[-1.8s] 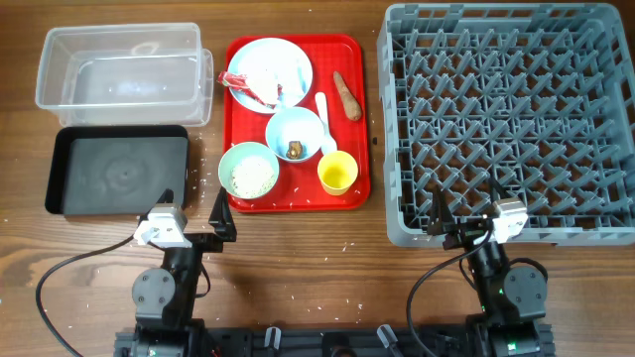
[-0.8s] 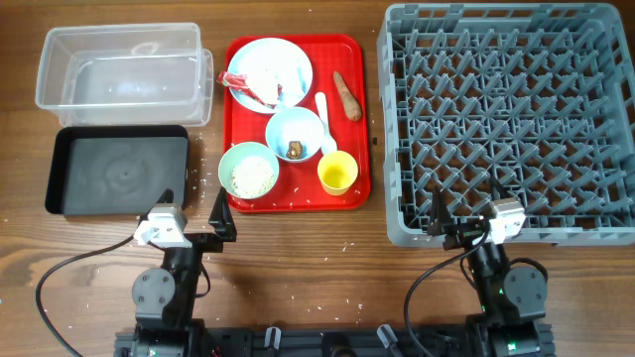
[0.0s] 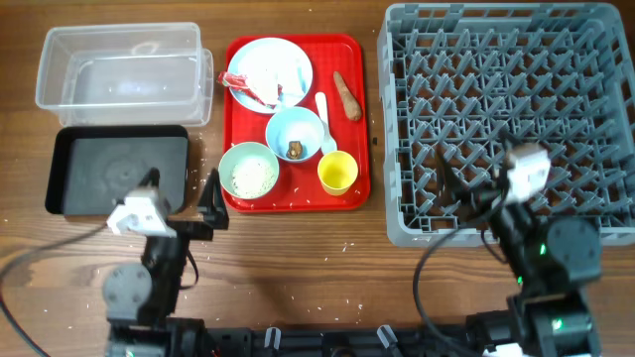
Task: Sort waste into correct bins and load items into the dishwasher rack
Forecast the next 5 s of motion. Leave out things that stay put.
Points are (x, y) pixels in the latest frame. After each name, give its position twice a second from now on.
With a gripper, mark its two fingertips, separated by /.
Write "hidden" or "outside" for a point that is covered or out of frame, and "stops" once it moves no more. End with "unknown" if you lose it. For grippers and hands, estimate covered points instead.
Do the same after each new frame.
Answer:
red wrapper: (246, 88) (246, 88) (258, 92) (243, 65) (163, 63) (123, 83) (118, 86) stops
crumpled white napkin: (272, 77) (272, 77) (275, 79) (261, 45) (176, 35) (161, 69) (164, 76) stops
yellow cup: (337, 173) (337, 173) (337, 173) (337, 173) (337, 173) (337, 173) (337, 173) (337, 173) (340, 172) (339, 150) (330, 95)
robot's left gripper: (158, 170)/(214, 171) (223, 19)/(275, 19) (256, 85)/(297, 76) (267, 69)/(267, 69) (143, 36)/(143, 36) (126, 75)/(167, 53) (207, 85)/(246, 74) (295, 133)/(329, 131) (325, 169)/(341, 169) (323, 159)/(323, 159) (312, 97)/(312, 97)
robot's right gripper: (437, 152)/(498, 132) (424, 109)/(478, 92) (420, 117)/(472, 102) (420, 117)/(472, 102) (419, 118)/(471, 103) (418, 117)/(470, 103) (418, 116)/(470, 103) (417, 116)/(469, 103) (417, 116)/(469, 104) (404, 118)/(451, 106) (355, 101)/(367, 77)

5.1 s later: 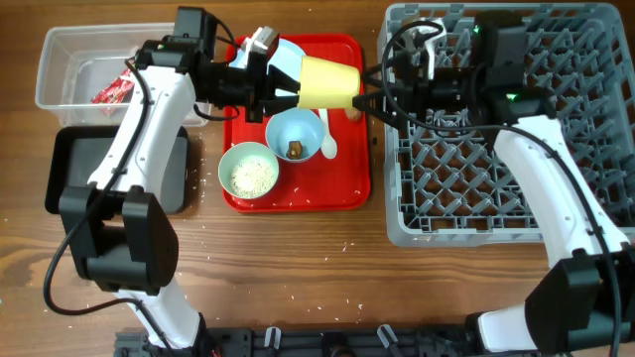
yellow cup: (328, 83) (332, 84) (332, 82) (375, 105) (418, 149) (432, 192) stops
green bowl: (248, 171) (248, 171) (248, 171) (248, 171) (248, 171) (248, 171) (248, 171) (248, 171) (248, 171) (243, 172) (210, 160)
white rice: (252, 177) (252, 177) (252, 177) (252, 177) (252, 177) (252, 177) (252, 177) (252, 177) (252, 177) (246, 179) (214, 166)
robot's left gripper: (313, 95)/(313, 95) (320, 96)/(320, 96) (320, 98)/(321, 94) (313, 109)/(319, 100) (264, 116)/(279, 111) (254, 116)/(271, 111) (253, 116)/(273, 111) (241, 129)/(266, 124) (265, 174)/(280, 176) (279, 183)/(280, 183) (265, 146)/(265, 146)
robot's right gripper: (354, 102)/(361, 78) (337, 103)/(338, 79) (337, 99)/(337, 79) (378, 79)/(394, 78) (414, 170)/(447, 173) (421, 187)/(453, 190) (406, 175)/(458, 181) (374, 119)/(422, 123) (382, 115)/(431, 117) stops

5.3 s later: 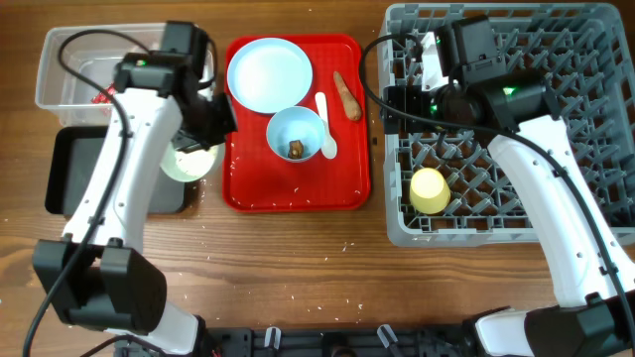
green bowl: (189, 153) (170, 167) (141, 161) (117, 155) (106, 149) (121, 145) (166, 140) (225, 165) (260, 179) stops
white rice: (195, 159) (167, 174) (139, 185) (123, 192) (124, 192) (123, 192) stops
robot's left gripper: (224, 139)/(224, 139) (190, 147)/(190, 147) (146, 152)/(146, 152) (101, 142)/(101, 142) (95, 140)/(95, 140) (92, 137)/(92, 137) (164, 125)/(164, 125) (282, 182)/(282, 182) (276, 176)/(305, 180) (306, 136)/(329, 150) (316, 139)/(324, 144)
robot's right gripper: (381, 113)/(430, 111) (381, 112)/(430, 110) (381, 110)/(430, 108) (381, 109)/(430, 107) (381, 109)/(430, 107) (381, 109)/(430, 107) (381, 108)/(429, 106) (380, 107)/(429, 103) (380, 104)/(428, 100) (415, 90)/(466, 94) (459, 81)/(508, 96)

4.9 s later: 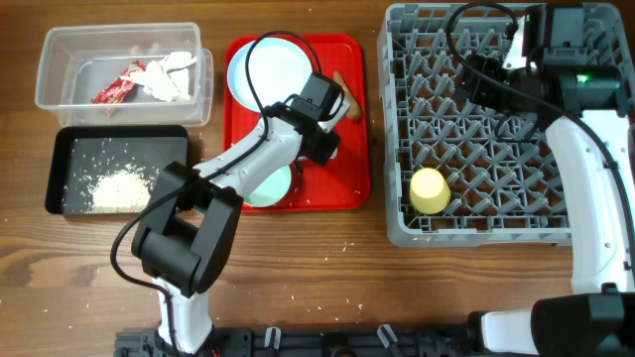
light blue bowl: hidden hidden (238, 117) (181, 168) (147, 163) (118, 154) (109, 153) (114, 148) (205, 124) (249, 125) (246, 130)
small brown food scrap: hidden hidden (233, 135) (177, 177) hidden hidden hidden (109, 200) hidden (109, 200) (109, 200)
robot's left gripper: (314, 138)/(325, 145) (320, 140)/(320, 141) (274, 105)/(275, 105) (192, 147)/(192, 147) (171, 142)/(171, 141) (104, 137)/(104, 137) (93, 136)/(93, 136) (87, 133)/(87, 133) (227, 110)/(227, 110) (280, 128)/(282, 129) (272, 128)/(294, 130)
robot's right gripper: (459, 82)/(508, 96) (458, 84)/(507, 98) (457, 85)/(506, 100) (455, 85)/(504, 100) (453, 86)/(501, 100) (453, 86)/(501, 100) (453, 86)/(501, 100) (453, 86)/(501, 100) (453, 84)/(501, 98) (452, 82)/(500, 96) (434, 78)/(482, 88)

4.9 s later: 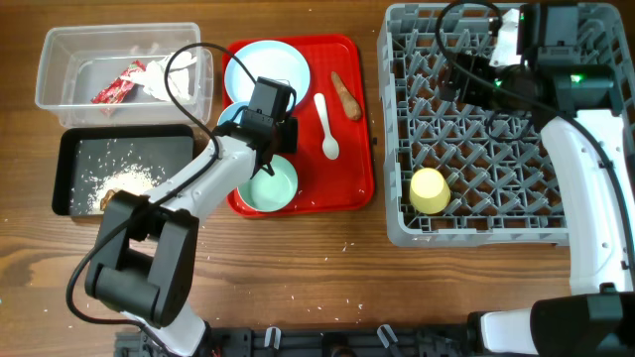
light blue bowl: (246, 130) (246, 130) (246, 130) (246, 130) (247, 128) (249, 125) hidden hidden (440, 14) (418, 29) (412, 36)
robot's left gripper: (271, 128)/(291, 130) (275, 130)/(304, 130) (182, 103)/(216, 85) (129, 115)/(171, 81) stops
robot's right gripper: (439, 79)/(487, 90) (399, 70)/(446, 73) (296, 96)/(330, 93) (264, 122)/(287, 118) (269, 120)/(281, 119) (280, 123)/(280, 123) (381, 40)/(381, 40) outside (457, 8)/(457, 8) (421, 35)/(449, 13) (403, 3)/outside

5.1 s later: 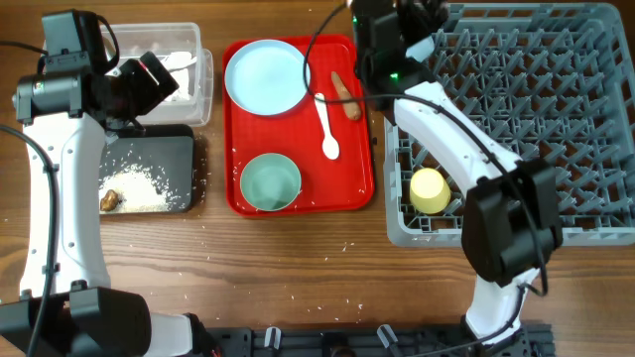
green bowl: (271, 182) (271, 182) (272, 182) (275, 178) (302, 139) hidden (458, 79) (449, 85) (435, 94) (420, 103) hidden
robot's right gripper: (392, 22)/outside (295, 127)/(331, 108) (291, 160)/(311, 159) (298, 173)/(302, 173) (303, 168)/(304, 168) (455, 67)/(456, 67) (476, 60)/(476, 60) (439, 73)/(450, 55) (398, 67)/(417, 41) (312, 81)/(351, 54) (298, 96)/(326, 94)

